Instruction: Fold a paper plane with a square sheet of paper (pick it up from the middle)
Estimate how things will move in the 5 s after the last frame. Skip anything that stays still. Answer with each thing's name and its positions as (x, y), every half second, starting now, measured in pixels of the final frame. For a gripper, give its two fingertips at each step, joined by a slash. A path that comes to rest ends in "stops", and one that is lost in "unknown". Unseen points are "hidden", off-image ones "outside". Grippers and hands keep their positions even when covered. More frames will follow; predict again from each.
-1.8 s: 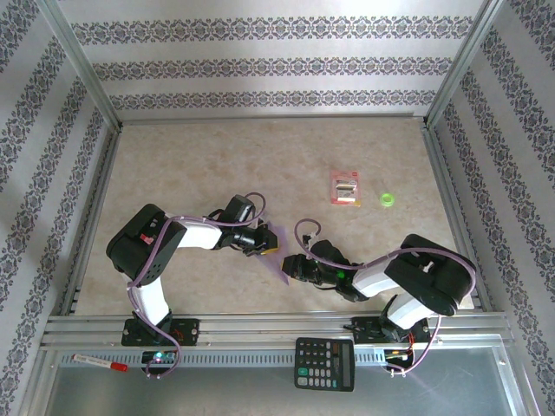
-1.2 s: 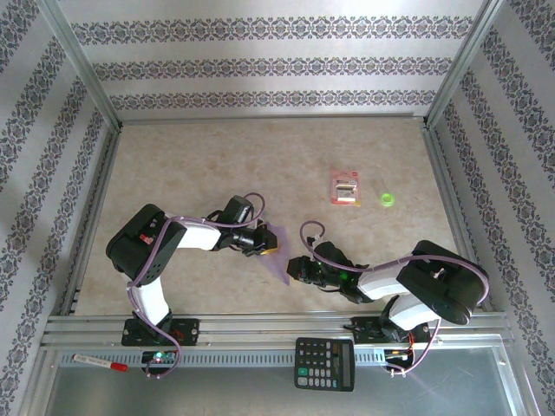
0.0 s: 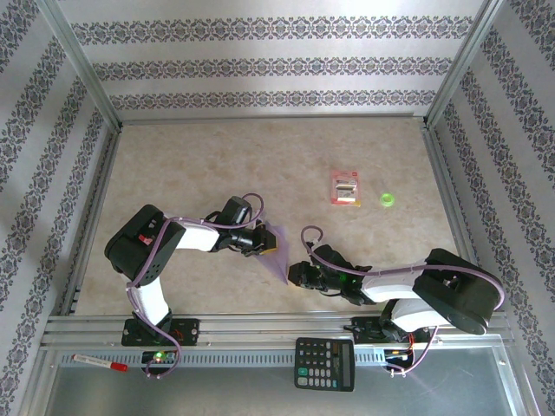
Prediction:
robot's right gripper: (288, 274)/(289, 275) (284, 268)/(285, 268) (276, 267)/(277, 267) (279, 271)/(280, 271) (279, 270)/(280, 270) (281, 269)/(282, 269) (280, 272)/(281, 272) (280, 275)/(281, 275) (280, 272)/(281, 272) (277, 275)/(278, 275) (280, 278)/(280, 278)

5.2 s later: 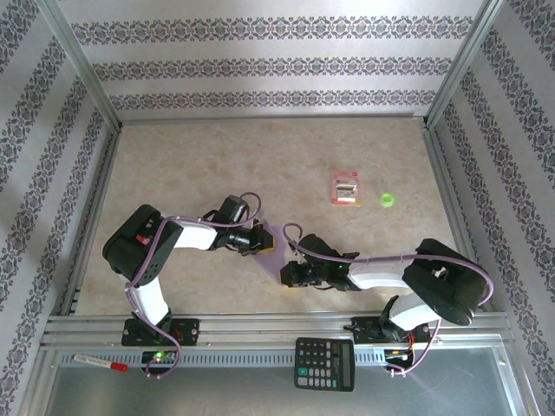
robot's left gripper: (272, 248)/(274, 247) (272, 248)/(274, 247) (272, 248)/(273, 247) (271, 247)/(273, 246) (271, 248)/(273, 247) (271, 248)/(273, 247) (271, 248)/(273, 248) (271, 248)/(273, 247) (276, 251)/(278, 250) (274, 252)/(275, 251) (266, 230)/(268, 229)
robot's right gripper: (281, 279)/(282, 279) (285, 280)/(286, 280) (273, 276)/(273, 276) (277, 279)/(277, 279) (277, 280)/(277, 280) (282, 288)/(282, 288) (272, 271)/(272, 271) (274, 274)/(274, 274) stops

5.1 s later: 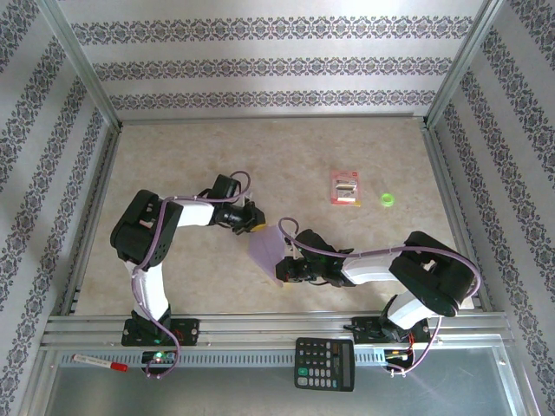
robot's left gripper: (264, 225)/(266, 224) (266, 225)/(269, 224) (273, 244)/(276, 243) stops
robot's right gripper: (277, 274)/(277, 274) (280, 274)/(283, 274) (283, 273)/(291, 273) (282, 275)/(288, 275) (278, 271)/(282, 271) (285, 271)/(289, 271) (266, 272)/(268, 272) (274, 283)/(274, 283) (280, 281)/(283, 281) (278, 271)/(285, 271) (276, 270)/(277, 270)

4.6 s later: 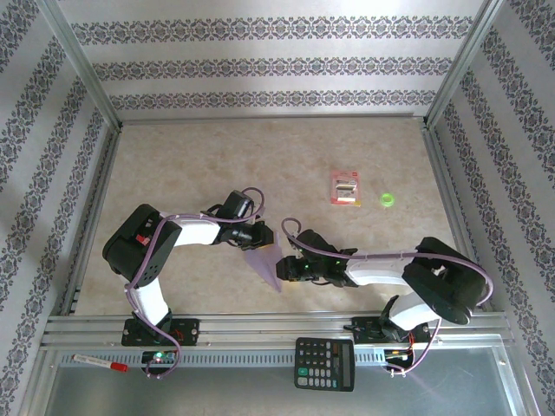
purple folded paper: (265, 255) (278, 244) (302, 224) (313, 219) (291, 242) stops
robot's left gripper: (271, 243)/(274, 242) (270, 241)/(276, 239) (256, 195)/(264, 190) (226, 206)/(234, 199) (223, 218)/(230, 212) (262, 244)/(264, 243) (270, 237)/(271, 236) (284, 237)/(284, 237) (288, 235)/(288, 235) stops
robot's right gripper: (277, 271)/(283, 271) (277, 268)/(277, 268) (322, 225)/(322, 225) (308, 249)/(308, 249) (274, 260)/(282, 255) (293, 258)/(294, 257) (284, 260)/(284, 260) (279, 261)/(280, 261) (303, 238)/(309, 240) (306, 243)/(313, 247) (303, 242)/(309, 245)

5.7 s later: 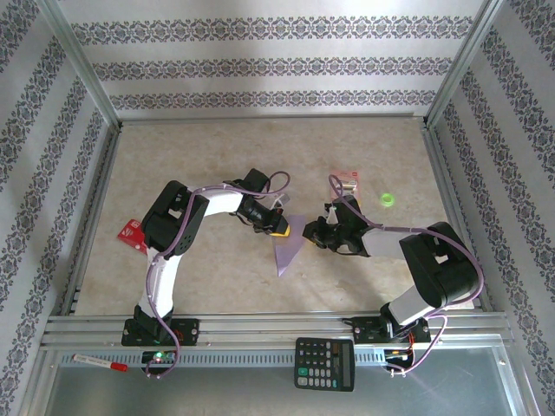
purple folded paper: (289, 240) (289, 240) (292, 237) (293, 238) (294, 239) (294, 239) (294, 239) (293, 240) (291, 244) (290, 250) (287, 252)
robot's left gripper: (288, 235)/(288, 235) (275, 238)/(281, 238) (279, 257)/(289, 266) (284, 252)/(294, 265) (284, 250)/(290, 258) (286, 253)/(290, 258) (288, 258)/(290, 260) (289, 260)/(290, 260) stops
robot's right gripper: (303, 235)/(304, 236) (305, 240)/(305, 240) (306, 237)/(306, 237) (307, 238)/(307, 238) (307, 242)/(307, 242) (307, 243)/(307, 243) (307, 243)/(307, 243) (308, 235)/(312, 241) (313, 224)/(319, 229) (302, 232)/(312, 234) (297, 240)/(303, 240)

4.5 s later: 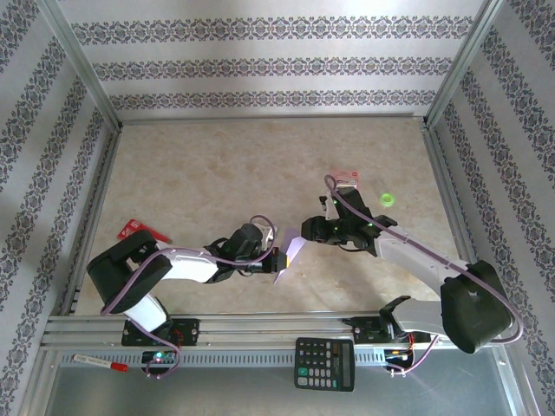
purple folded paper: (290, 250) (287, 252) (284, 254) (280, 253) (279, 253) (282, 253) (279, 253) stops
robot's left gripper: (288, 262)/(288, 262) (288, 262)/(288, 262) (284, 263)/(284, 263) (280, 262)/(280, 262) (279, 263)/(279, 263) (281, 256)/(281, 256) (280, 260)/(280, 260) (279, 260)/(279, 260) (277, 262)/(277, 262) (276, 260)/(278, 258) (263, 260)/(273, 257)
robot's right gripper: (302, 232)/(312, 233) (297, 240)/(304, 240) (290, 241)/(295, 241) (283, 242)/(288, 241) (279, 243)/(284, 242) (280, 241)/(284, 240) (279, 244)/(283, 243) stops

